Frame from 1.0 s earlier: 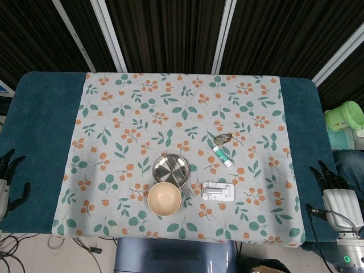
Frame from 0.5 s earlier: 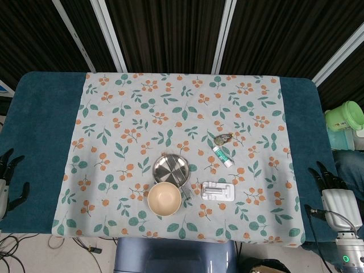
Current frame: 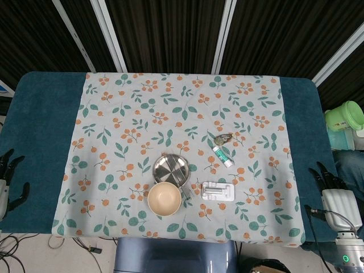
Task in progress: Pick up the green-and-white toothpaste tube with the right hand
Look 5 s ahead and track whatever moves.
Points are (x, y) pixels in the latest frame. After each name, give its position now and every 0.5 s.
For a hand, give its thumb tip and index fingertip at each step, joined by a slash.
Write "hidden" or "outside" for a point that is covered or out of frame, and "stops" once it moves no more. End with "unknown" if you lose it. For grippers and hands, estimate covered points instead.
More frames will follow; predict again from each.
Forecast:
right robot hand: (307, 205)/(309, 168) (302, 200)/(305, 164) (274, 177)/(276, 145) (239, 169)/(239, 141) (221, 167)/(224, 144) (219, 164)/(222, 147) (218, 163)/(221, 150) (218, 161)/(221, 151) (219, 162)/(221, 152) (213, 159)/(216, 150) (213, 154)/(218, 147)

